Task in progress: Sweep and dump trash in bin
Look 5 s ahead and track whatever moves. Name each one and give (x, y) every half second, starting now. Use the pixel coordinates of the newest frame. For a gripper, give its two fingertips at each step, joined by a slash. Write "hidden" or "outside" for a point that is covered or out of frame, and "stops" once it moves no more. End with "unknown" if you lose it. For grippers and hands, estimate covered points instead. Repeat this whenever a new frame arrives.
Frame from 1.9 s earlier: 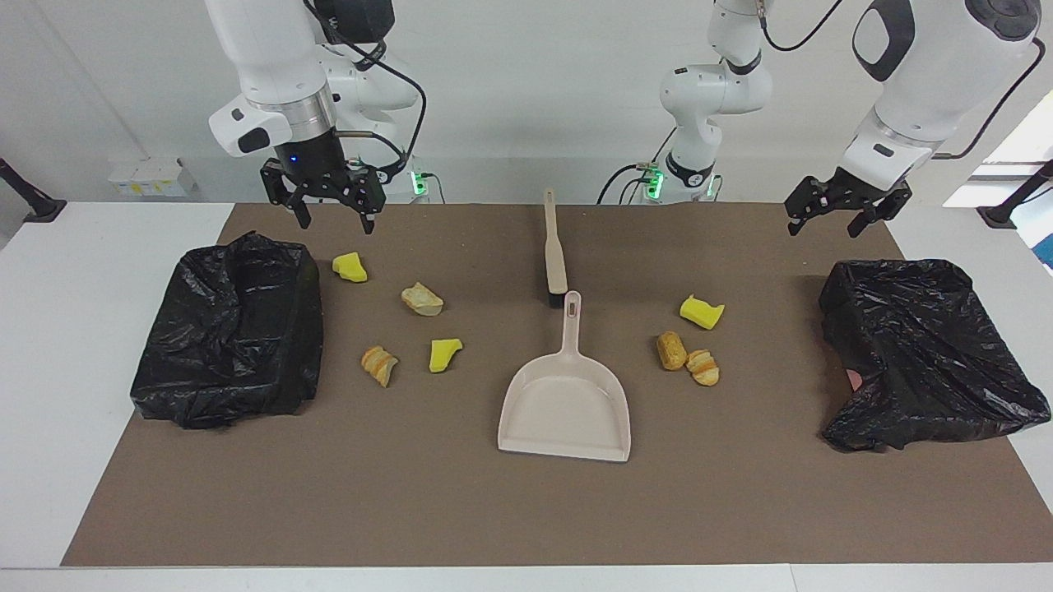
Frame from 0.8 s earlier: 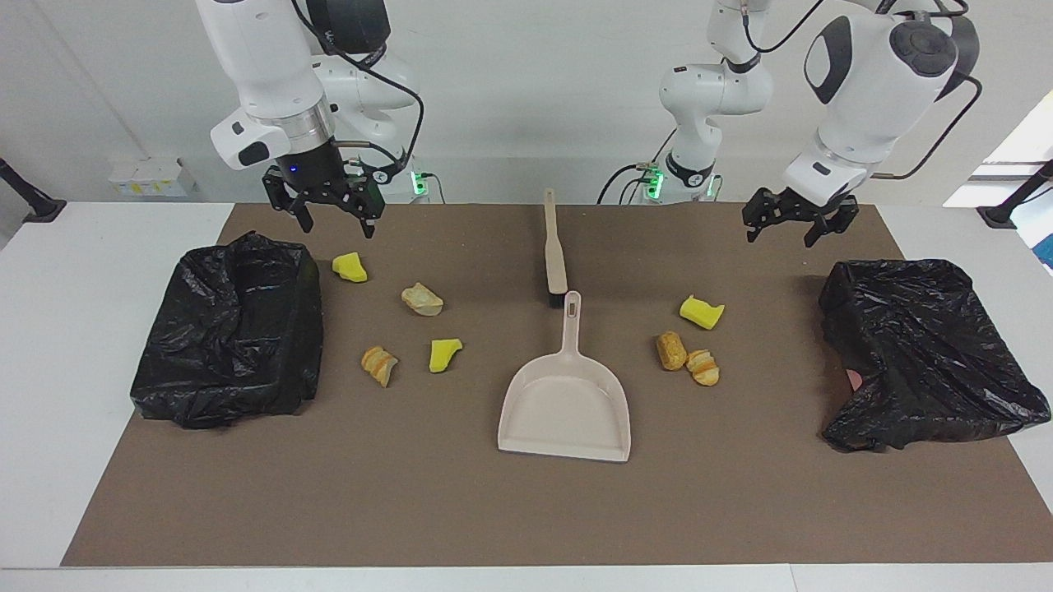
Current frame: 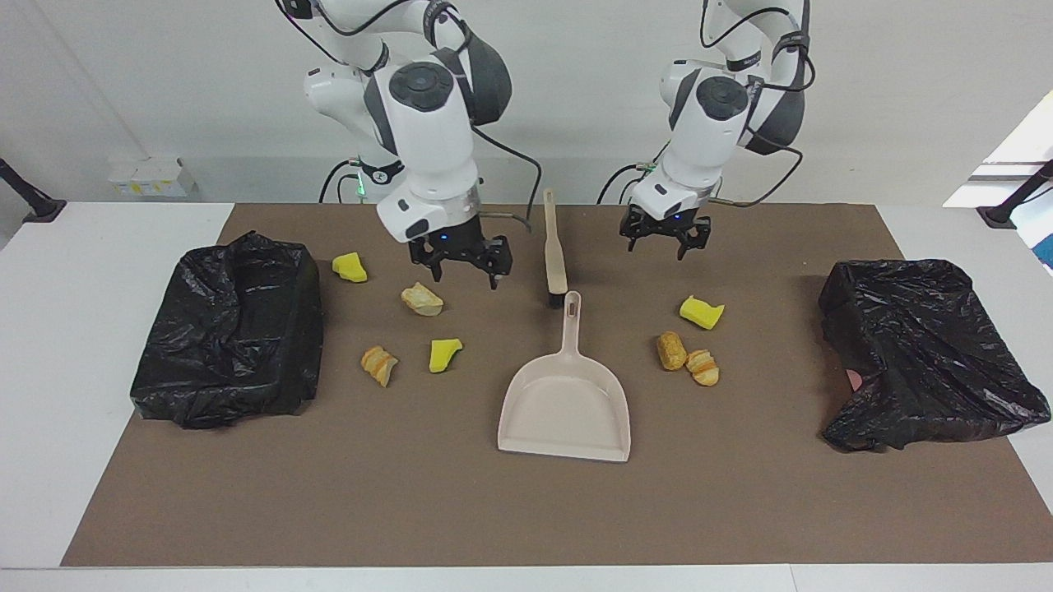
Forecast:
beige dustpan: (564, 400) (564, 400) (564, 400) (564, 400) (580, 399) (587, 404) (560, 391) (548, 376) (554, 363) (555, 354) (555, 349)
beige hand brush: (555, 255) hidden hidden hidden hidden (599, 276) (667, 295) (729, 312) (726, 325) (675, 337) (620, 339)
brown bread roll: (671, 349) (671, 349) (671, 349) (671, 349) (671, 349) (671, 349) (671, 349) (671, 349) (656, 346) (628, 342) (571, 343)
striped croissant piece: (703, 367) (703, 367) (703, 367) (703, 367) (703, 367) (703, 367) (703, 367) (703, 367) (684, 367) (649, 368) (606, 365)
robot's left gripper: (633, 249)/(678, 257) (563, 236)/(603, 243) (533, 218)/(571, 223) (538, 221)/(565, 222) (549, 225)/(559, 225) (581, 237)/(591, 237) (644, 250)/(656, 249) (710, 269)/(722, 267) (720, 289)/(732, 288) (666, 302)/(677, 301) (596, 296)/(606, 295)
robot's right gripper: (440, 279)/(492, 286) (523, 327)/(572, 331) (548, 339)/(596, 342) (560, 339)/(592, 340) (562, 336)/(578, 336) (547, 344)/(562, 338) (481, 358)/(493, 347) (477, 354)/(483, 341) (498, 346)/(500, 332) stops

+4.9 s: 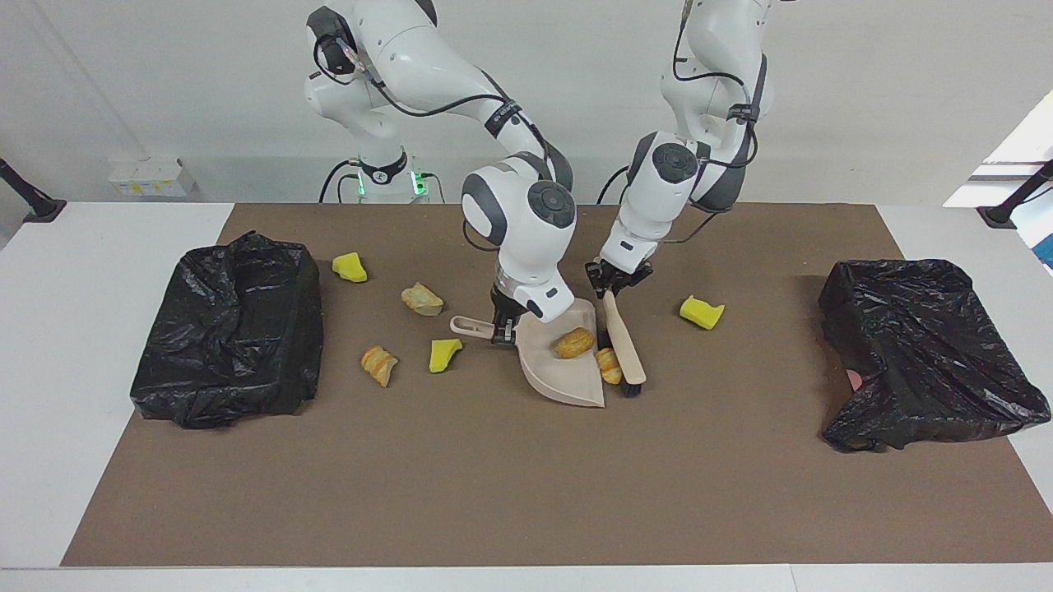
beige dustpan: (555, 349) (555, 349) (554, 349) (555, 349) (559, 347) (559, 347) (559, 346) (557, 345) (554, 345) (533, 343) (482, 320)
beige hand brush: (620, 339) (621, 338) (643, 322) (684, 287) (707, 274) (682, 297) (623, 317) (606, 318) (619, 318) (627, 308) (603, 279)
yellow sponge piece: (701, 311) (701, 311) (701, 311) (701, 311) (712, 314) (676, 329) (614, 342) (578, 339) (558, 337) (536, 333) (487, 309)
brown bread roll: (573, 344) (557, 334) (549, 329) (551, 328) (554, 324) (555, 324) (555, 324) (549, 324) (545, 324) (526, 319) (478, 294)
striped croissant piece: (609, 365) (587, 365) (573, 366) (574, 366) (578, 363) (579, 363) (576, 362) (564, 362) (555, 363) (527, 362) (474, 340)
robot's left gripper: (601, 297)/(612, 296) (581, 297)/(592, 297) (611, 287)/(622, 283) (649, 248)/(658, 241) (671, 247)/(678, 241) (655, 264)/(664, 260) (608, 284)/(618, 282) (566, 266)/(577, 266) (602, 275)/(612, 274) (613, 267)/(624, 266) (584, 239)/(595, 238)
robot's right gripper: (496, 343)/(496, 329) (495, 342)/(496, 328) (494, 341)/(496, 327) (494, 338)/(496, 325) (500, 338)/(501, 325) (500, 337)/(501, 324) (500, 337)/(500, 324) (499, 336)/(500, 323) (495, 336)/(497, 323) (466, 329)/(471, 315) (410, 299)/(417, 286)

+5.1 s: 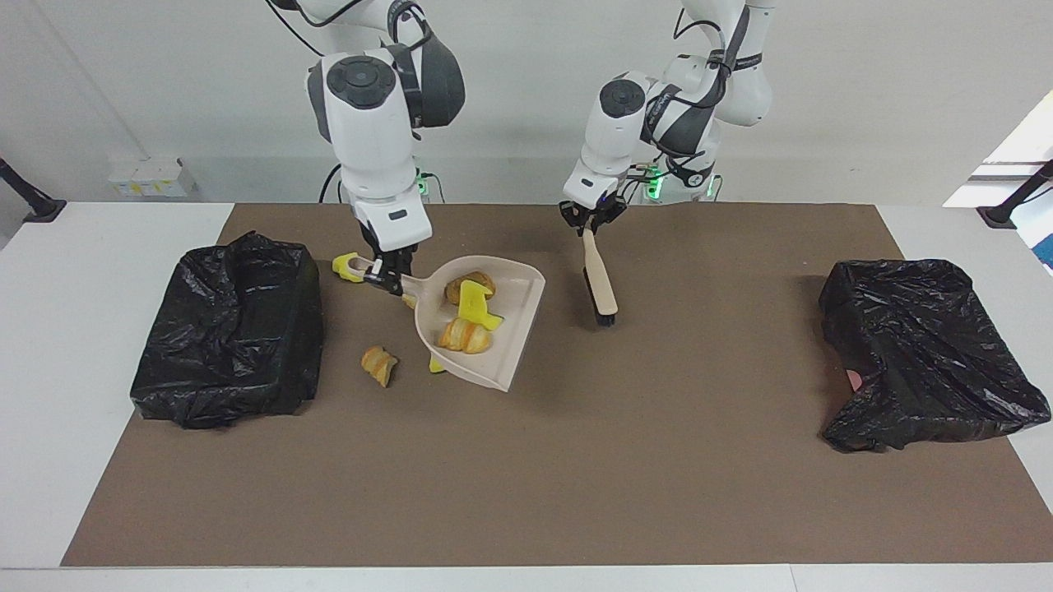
beige dustpan: (472, 316) (362, 285) (264, 276) (227, 267) (194, 262) (184, 260) (229, 260) (289, 280) (351, 307) (435, 349) (534, 401)
yellow sponge piece: (477, 304) (369, 275) (272, 266) (245, 261) (254, 273) (268, 291) hidden (263, 296) stops
brown bread roll: (469, 289) (361, 262) (267, 252) (236, 245) (250, 253) (283, 268) hidden hidden (281, 268) stops
striped croissant piece: (464, 335) (359, 308) (259, 298) (225, 289) (230, 293) (265, 317) hidden hidden (265, 317) stops
robot's left gripper: (579, 235)/(590, 234) (569, 239)/(587, 237) (602, 265)/(641, 259) (690, 278)/(733, 275) (756, 287)/(805, 286) (786, 255)/(840, 255) (787, 251)/(841, 252) stops
robot's right gripper: (395, 293)/(403, 279) (281, 274)/(289, 258) (182, 260)/(191, 245) (141, 239)/(150, 225) (117, 232)/(125, 218) (98, 230)/(103, 216) (147, 227)/(152, 213) (209, 236)/(219, 223) (294, 245)/(312, 239) (412, 269)/(430, 267) (527, 327)/(545, 328)

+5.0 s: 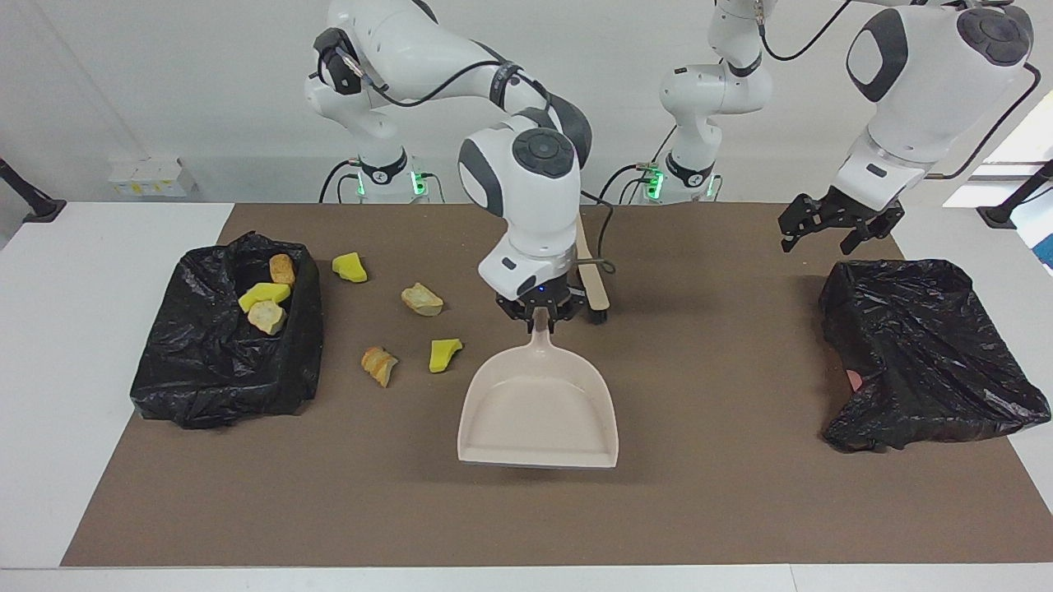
beige dustpan: (538, 403) (589, 414) (605, 417) stops
beige hand brush: (589, 271) hidden hidden hidden hidden (589, 271) (589, 271) (587, 270) (583, 270) (576, 268) (532, 261)
robot's left gripper: (789, 247)/(844, 249) (789, 247)/(844, 249) (789, 247)/(844, 249) (789, 247)/(844, 249) (789, 247)/(844, 249) (784, 251)/(840, 253) (717, 284)/(773, 286) (631, 325)/(683, 330) (588, 339)/(635, 345) (582, 339)/(619, 343) (598, 346)/(613, 347)
robot's right gripper: (530, 329)/(548, 329) (584, 350)/(601, 350) (591, 351)/(607, 350) (582, 352)/(612, 350) (569, 334)/(619, 331) (560, 276)/(607, 273) (563, 236)/(604, 231) (552, 227)/(590, 223) (560, 227)/(586, 223) (567, 228)/(578, 227) (540, 213)/(551, 215)

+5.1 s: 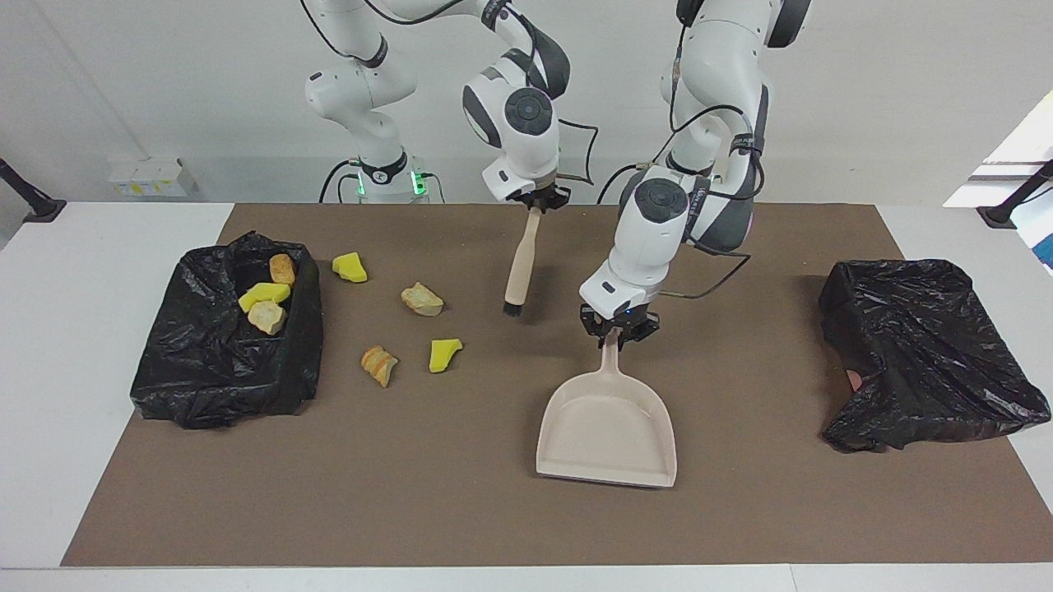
beige dustpan: (607, 424) (633, 401) (661, 357) (621, 342) (586, 321) (577, 312) stops
beige hand brush: (523, 260) (425, 250) (384, 240) (354, 229) (344, 234) (367, 254) (432, 284) (510, 299) (543, 292) (535, 297) (495, 314)
yellow sponge piece: (349, 266) (349, 266) (349, 266) (349, 266) (350, 266) (371, 279) (433, 306) (508, 322) (548, 319) (535, 326) (514, 338)
pale bread chunk: (423, 299) (423, 299) (423, 299) (423, 299) (423, 299) (423, 299) (467, 309) (542, 310) (577, 300) stops
yellow sponge piece: (444, 354) (444, 354) (444, 354) (444, 354) (444, 354) (444, 354) (453, 362) (466, 373) stops
robot's left gripper: (603, 346)/(619, 348) (660, 326)/(676, 333) (719, 299)/(731, 311) (690, 303)/(697, 316) (650, 291)/(655, 303) (642, 284)/(646, 296) stops
robot's right gripper: (530, 207)/(541, 210) (453, 198)/(464, 203) (407, 193)/(418, 199) (376, 183)/(387, 188) (362, 185)/(373, 190) (376, 206)/(387, 209) (431, 241)/(442, 243) (513, 254)/(524, 253) (536, 244)/(548, 243) (506, 250)/(518, 248) (491, 262)/(503, 261)

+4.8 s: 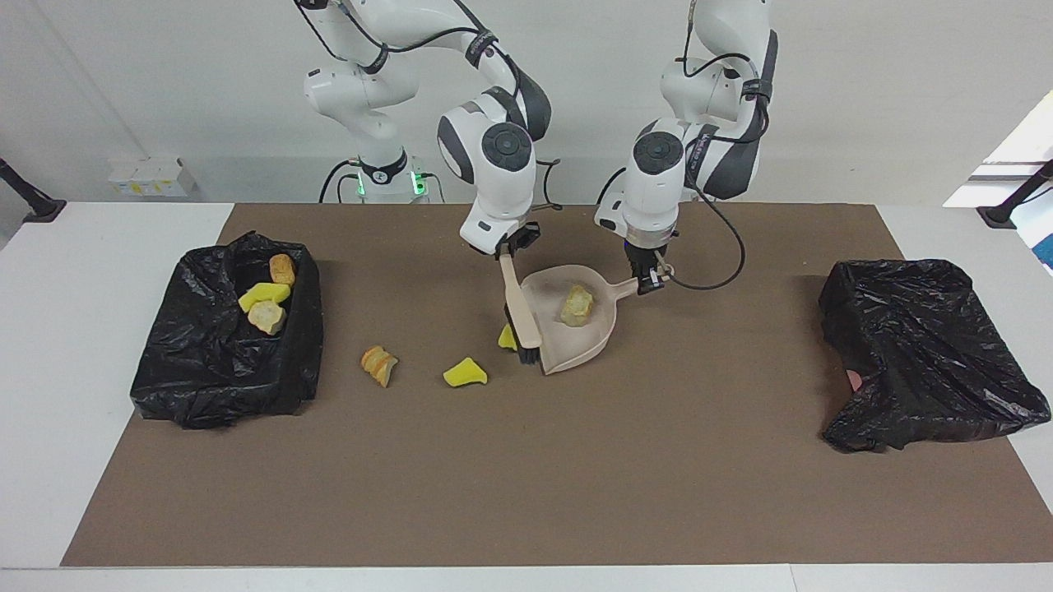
beige dustpan: (574, 312) (574, 316) (573, 318) (573, 320) (573, 321) (574, 323) (570, 325) (578, 332) (634, 351) (710, 352) (790, 329)
beige hand brush: (518, 306) (460, 328) (377, 352) (354, 363) (429, 347) (525, 318) (536, 295) (527, 276) (533, 267) (530, 266) (523, 268)
yellow sponge piece: (515, 337) (513, 339) (512, 340) (512, 340) (536, 336) (577, 323) (579, 308) (587, 313) (643, 330) (718, 330) (800, 307)
pale bread chunk: (576, 304) (576, 307) (576, 308) (576, 309) (580, 312) (588, 312) (586, 304) (593, 311) (650, 328) (727, 328) (810, 307)
yellow sponge piece: (466, 373) (466, 373) (466, 373) (466, 373) (496, 373) (546, 370) (575, 348) (598, 348) (654, 370) (729, 375) (809, 354)
striped croissant piece: (378, 365) (378, 365) (378, 365) (386, 365) (451, 350) (547, 326) (558, 322) (566, 331) (619, 349) (690, 350) (766, 327)
robot's left gripper: (638, 282)/(643, 293) (637, 282)/(643, 293) (637, 282)/(643, 293) (636, 282)/(643, 293) (634, 281)/(641, 292) (632, 280)/(639, 291) (628, 286)/(636, 297) (634, 290)/(642, 300) (701, 317)/(709, 329) (787, 323)/(795, 337) (884, 300)/(893, 314)
robot's right gripper: (497, 257)/(509, 255) (457, 271)/(470, 270) (380, 294)/(394, 296) (351, 305)/(363, 307) (428, 295)/(441, 294) (513, 267)/(525, 265) (520, 246)/(532, 244) (513, 221)/(525, 219) (516, 220)/(528, 220) (522, 217)/(534, 217) (513, 220)/(524, 220)

